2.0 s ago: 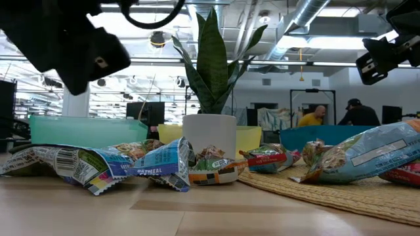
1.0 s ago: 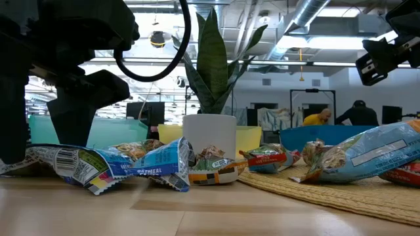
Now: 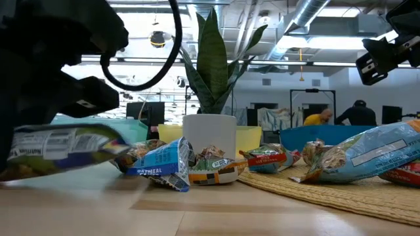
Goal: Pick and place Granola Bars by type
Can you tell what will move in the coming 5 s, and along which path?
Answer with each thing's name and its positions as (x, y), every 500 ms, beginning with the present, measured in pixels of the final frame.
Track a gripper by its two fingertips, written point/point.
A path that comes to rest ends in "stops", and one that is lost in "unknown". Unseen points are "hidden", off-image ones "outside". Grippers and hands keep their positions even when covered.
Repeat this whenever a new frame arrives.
green and blue granola bar: (56, 151) (154, 84) (246, 2) hidden hidden hidden (314, 3) (312, 8) (304, 29) (310, 53) (314, 62)
snake plant in white pot: (211, 102) (211, 102) (211, 102) (216, 100) (219, 102) stops
robot's left gripper: (14, 171)/outside (138, 91)/(138, 86) outside outside outside outside outside outside outside outside outside
robot's right gripper: (391, 28)/(366, 45) (388, 28)/(364, 45) outside/(359, 19) outside/(343, 17) outside outside outside outside (299, 26)/(299, 28) (302, 50)/(302, 50) (305, 58)/(305, 58)

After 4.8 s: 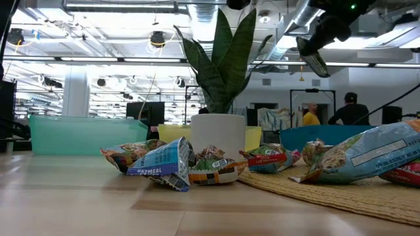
green and blue granola bar: (312, 57) (317, 71) (322, 100) (322, 118) hidden hidden hidden hidden hidden hidden hidden
robot's right gripper: (305, 55)/(305, 55) (308, 68)/(308, 67) (315, 102)/(314, 101) (315, 120)/(314, 119) (314, 121)/(311, 118) (314, 116)/(313, 114) (309, 76)/(310, 79) (313, 49)/(314, 56) (315, 40)/(315, 48) stops

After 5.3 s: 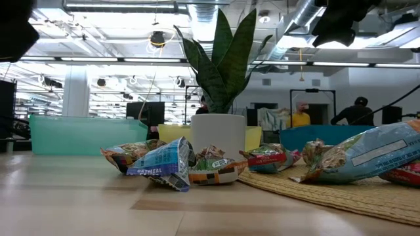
blue granola bar: hidden hidden hidden (23, 128) (127, 65) (235, 11) hidden hidden hidden hidden (318, 8)
robot's left gripper: outside outside outside outside (157, 68)/(159, 67) (254, 15)/(256, 14) outside outside outside outside outside
robot's right gripper: (317, 37)/(317, 45) (316, 37)/(316, 44) (314, 36)/(314, 43) (317, 30)/(316, 39) outside/(311, 9) outside outside outside outside outside outside

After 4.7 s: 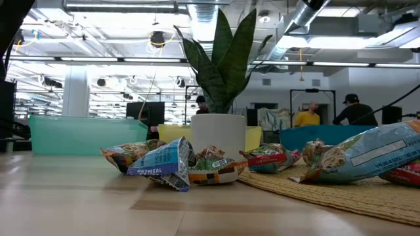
blue granola bar: hidden (318, 8) (324, 55) (327, 76) (326, 94) hidden hidden hidden hidden hidden hidden
robot's left gripper: outside outside (287, 5)/outside (287, 5)/outside (283, 8)/outside (283, 6)/outside (283, 7)/outside outside outside (198, 30)/(247, 3) (153, 126)/(215, 124)
robot's right gripper: outside outside (313, 57)/(312, 58) (317, 76)/(317, 75) (316, 93)/(315, 92) (320, 119)/(319, 118) (323, 121)/(321, 119) (323, 113)/(321, 111) (319, 67)/(322, 75) (327, 6)/(324, 24) outside

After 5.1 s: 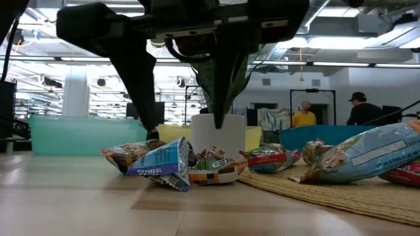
blue and purple oatmeal bar: (164, 164) (164, 164) (169, 165) (207, 119) (245, 74) (281, 11) hidden hidden hidden hidden hidden
robot's left gripper: (149, 128)/(210, 128) (135, 131)/(192, 135) (155, 156)/(191, 159) (166, 159)/(181, 161) (192, 141)/(194, 141) (294, 5)/(295, 5) outside outside outside outside outside

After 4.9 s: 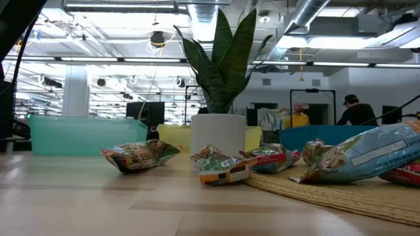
blue and purple oatmeal bar: hidden (364, 5) (338, 49) (334, 62) (328, 79) (328, 104) hidden hidden hidden hidden hidden
robot's right gripper: outside outside (330, 53)/(329, 54) (328, 65)/(326, 64) (323, 84)/(322, 83) (324, 108)/(322, 107) (325, 126)/(323, 125) (326, 129)/(321, 125) (323, 103)/(320, 99) (366, 64)/(356, 77) outside/(406, 34)

